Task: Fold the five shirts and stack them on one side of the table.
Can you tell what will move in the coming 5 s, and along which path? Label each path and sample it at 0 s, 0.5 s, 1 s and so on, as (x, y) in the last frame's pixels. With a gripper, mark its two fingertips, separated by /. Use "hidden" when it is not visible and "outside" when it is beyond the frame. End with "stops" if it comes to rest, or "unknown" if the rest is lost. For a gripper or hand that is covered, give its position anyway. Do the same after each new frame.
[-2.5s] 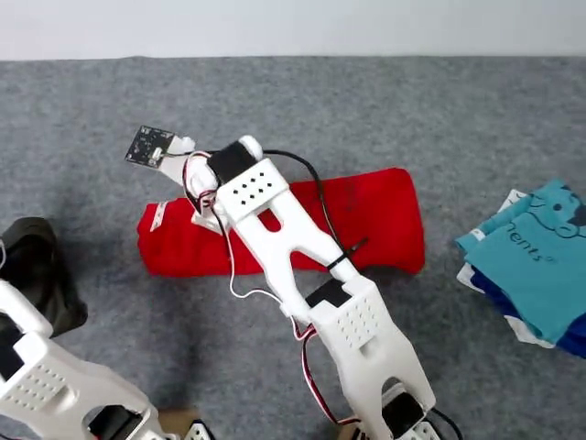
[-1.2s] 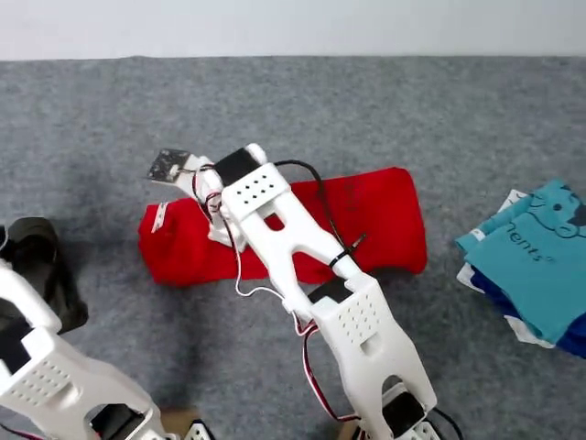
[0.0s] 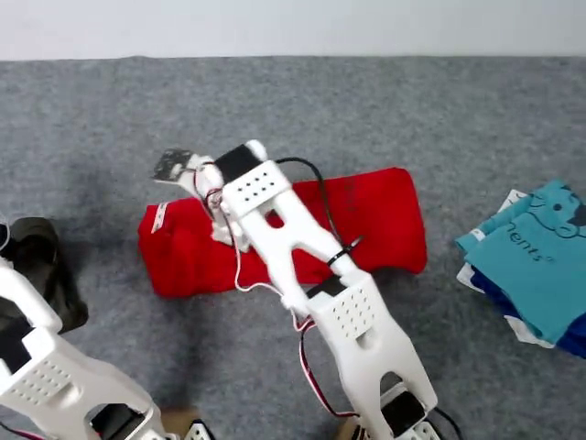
red shirt: (282, 234) (282, 234) (282, 234) (283, 233) (284, 233) (284, 233) (284, 233) (284, 233) (290, 232) (314, 231) (298, 234)
right gripper: (240, 251)/(248, 244) (262, 269)/(271, 261) (244, 244)/(254, 236) (253, 246)/(262, 239) (290, 218)/(302, 212) (329, 210)/(346, 206) (364, 227)/(385, 225) (387, 235)/(406, 234) (400, 229)/(409, 229) (420, 219)/(429, 220) (355, 220)/(364, 218)

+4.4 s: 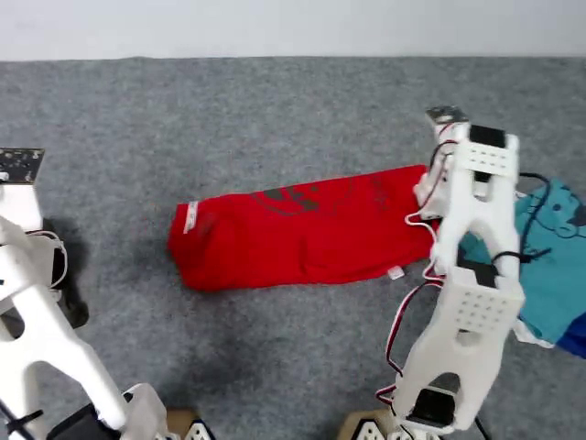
red shirt: (316, 230) (307, 234) (264, 236) (258, 238) (253, 240) (251, 243) stops
right gripper: (430, 219)/(439, 221) (379, 216)/(388, 215) (256, 236)/(265, 229) (235, 233)/(244, 225) (214, 230)/(223, 222) (201, 240)/(212, 229) (193, 259)/(208, 244) (269, 222)/(285, 211) (288, 202)/(302, 193) (238, 210)/(251, 201) (213, 220)/(225, 210)

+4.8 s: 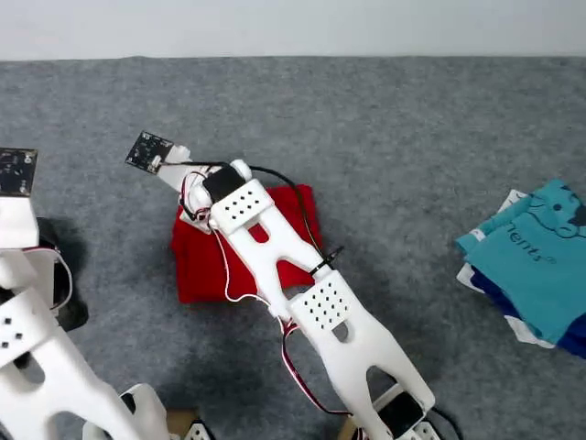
red shirt: (247, 244) (247, 244) (247, 244) (247, 244) (248, 244) (278, 236) (321, 222) (336, 217) stops
left gripper: (46, 261)/(31, 261) (44, 268)/(29, 268) (42, 276)/(27, 276) stops
right gripper: (203, 226)/(214, 216) (228, 211)/(241, 201) (252, 209)/(268, 200) (264, 240)/(289, 228) (276, 262)/(306, 249) (320, 239)/(341, 230) (371, 210)/(385, 201) (373, 215)/(386, 206) (348, 240)/(365, 231) (323, 265)/(344, 256) (319, 251)/(348, 244)

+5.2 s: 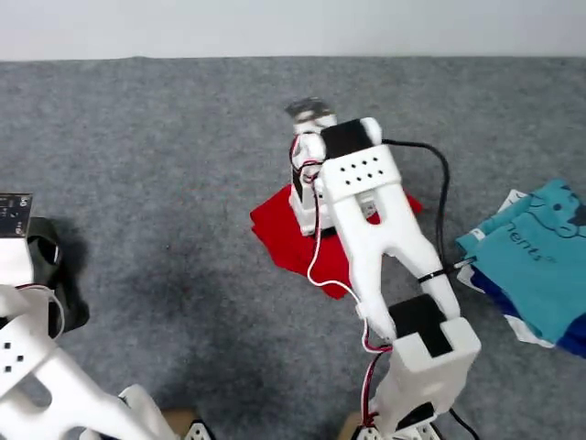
red shirt: (334, 219) (334, 219) (334, 219) (334, 219) (333, 220) (331, 222) (330, 223) (392, 214) (455, 206) (517, 197) (525, 216)
left gripper: (41, 280)/(27, 280) (43, 280)/(28, 280) (43, 280)/(28, 280) (43, 280)/(28, 280) (44, 280)/(29, 280) (45, 281)/(30, 281) (46, 282)/(31, 282) (51, 280)/(37, 279) (57, 278)/(42, 276) (62, 276)/(48, 273) (63, 277)/(48, 274)
right gripper: (322, 235)/(357, 229) (335, 206)/(380, 229) (330, 211)/(388, 245) (324, 211)/(382, 245) (327, 214)/(371, 240) (329, 217)/(361, 234) (331, 220)/(351, 229) (396, 208)/(411, 216) (460, 196)/(472, 203) (524, 183)/(533, 191) (546, 200)/(553, 209)

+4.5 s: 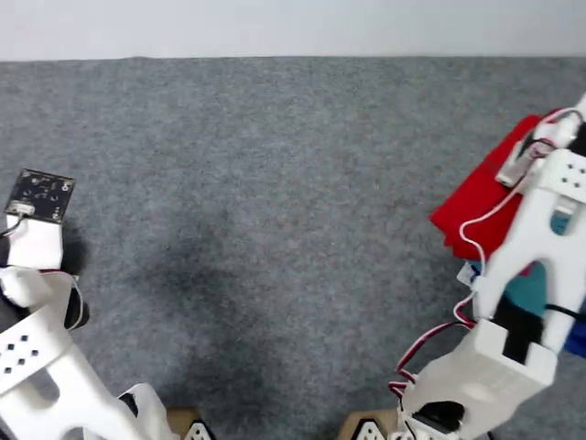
red shirt: (517, 197) (525, 216) (532, 236) (537, 247) stops
right gripper: (524, 183)/(533, 191) (546, 200)/(553, 209) (567, 217)/(573, 227) (581, 229)/(584, 242) outside outside outside (534, 238)/(549, 247) (551, 225)/(566, 236) (564, 224)/(577, 236) (565, 238)/(578, 249)

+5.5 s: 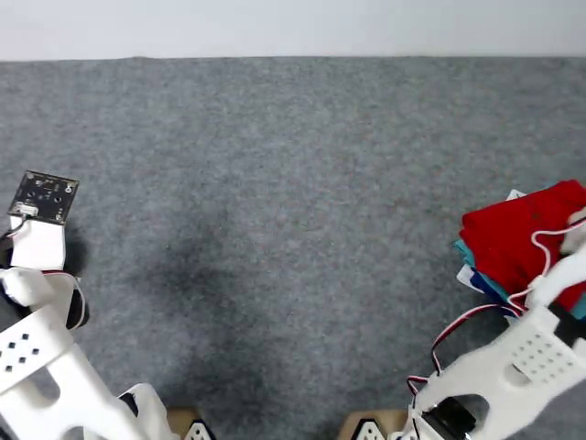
red shirt: (539, 246) (531, 250) (522, 255) stops
dark olive shirt: (26, 289) (26, 289) (26, 289) (26, 289) (26, 289) (26, 289) (26, 289) (20, 262) (143, 157) (200, 207) (201, 229)
teal printed shirt: (542, 259) (538, 265) (534, 271) stops
left gripper: (64, 278)/(49, 275) (64, 278)/(49, 275) (64, 278)/(49, 275) (60, 279)/(45, 276) (42, 286)/(21, 281) (53, 314)/(16, 295) (39, 308)/(15, 296) (23, 260)/(10, 257) (125, 156)/(113, 152) (129, 195)/(117, 191) (99, 216)/(85, 212)
right gripper: (566, 251)/(579, 261) (520, 247)/(534, 256) (474, 242)/(490, 250) (452, 245)/(468, 252) (454, 262)/(469, 267) (451, 277)/(467, 281) (451, 280)/(466, 284) (451, 280)/(466, 284) (455, 278)/(470, 283) (449, 273)/(468, 276) (398, 253)/(422, 251)

